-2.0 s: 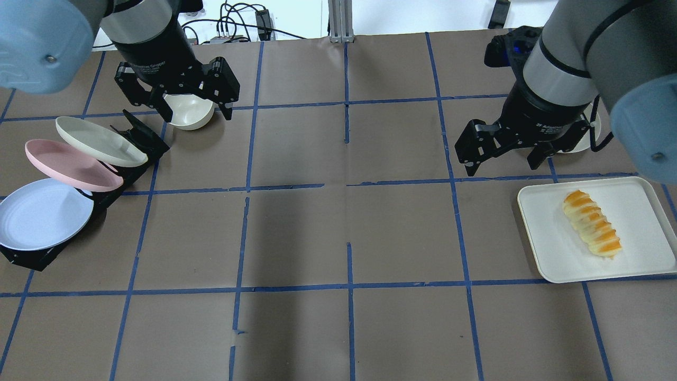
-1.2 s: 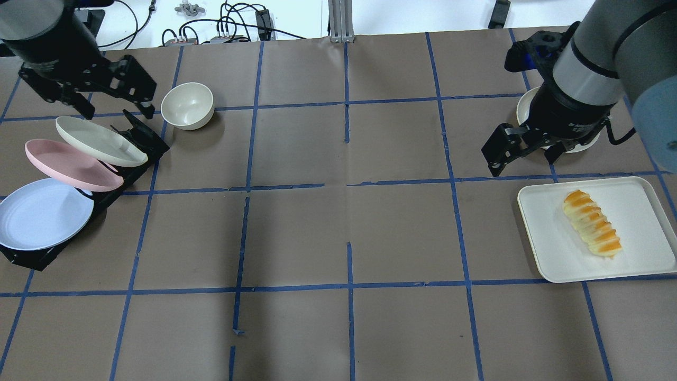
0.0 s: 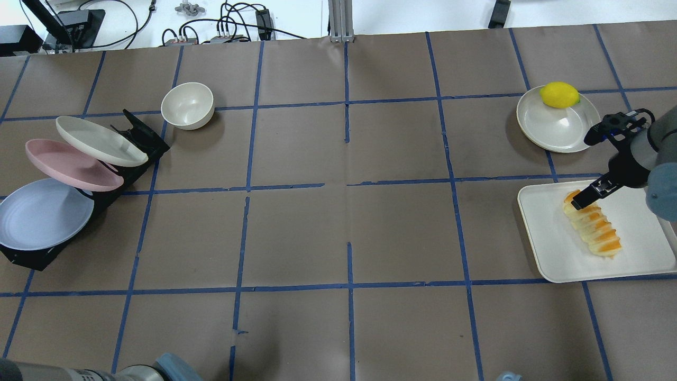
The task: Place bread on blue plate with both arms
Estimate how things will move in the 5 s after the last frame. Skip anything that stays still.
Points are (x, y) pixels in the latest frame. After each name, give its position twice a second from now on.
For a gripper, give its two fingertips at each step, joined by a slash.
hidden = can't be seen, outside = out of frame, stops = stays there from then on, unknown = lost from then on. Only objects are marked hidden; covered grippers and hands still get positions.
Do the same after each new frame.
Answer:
striped bread loaf: (591, 223) (591, 223) (595, 212) (599, 199) (587, 176) (560, 154) (520, 149) (508, 153) stops
blue plate: (44, 214) (44, 214) (44, 214) (44, 214) (41, 214) (28, 210) (5, 202) (0, 185) (63, 152) (191, 152) (289, 161)
robot's left gripper: outside outside outside outside/(13, 207) (11, 208)/(14, 208) outside outside outside (12, 121)/(15, 122) (152, 123)/(155, 123) (251, 138)/(253, 139)
robot's right gripper: (576, 205)/(608, 187) (580, 219)/(608, 202) (594, 233)/(612, 224) (609, 218)/(613, 217) (585, 170)/(590, 169) (569, 144)/(575, 143) (514, 147)/(520, 146) (504, 151)/(510, 151) stops

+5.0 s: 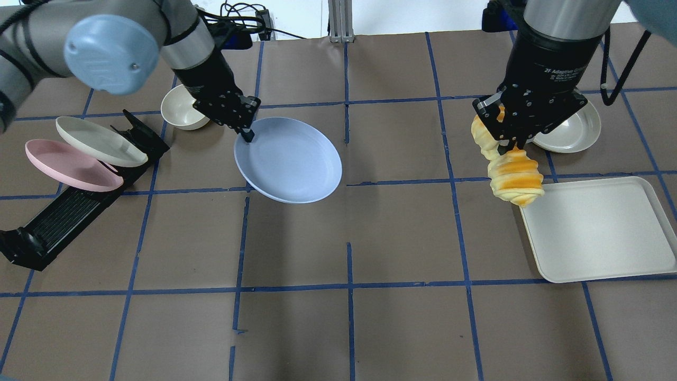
striped bread loaf: (507, 156) (507, 158) (500, 163) (463, 159) (397, 166) (368, 170) (359, 171) (353, 172) stops
blue plate: (288, 160) (332, 179) (347, 182) (345, 179) (343, 184) stops
robot's left gripper: (248, 138)/(250, 138) (296, 160)/(299, 161) (310, 164)/(312, 164) (303, 148)/(317, 148) (238, 120)/(279, 121) (186, 113)/(236, 117) (170, 107)/(223, 111) (149, 113)/(204, 115) stops
robot's right gripper: (504, 155)/(510, 155) (503, 157)/(509, 156) (500, 161)/(506, 161) (461, 156)/(466, 156) (396, 152)/(400, 152) (366, 156)/(370, 156) (355, 160)/(359, 160) (345, 160)/(375, 162) (375, 140)/(416, 138) (467, 146)/(517, 140) (509, 184)/(563, 175)

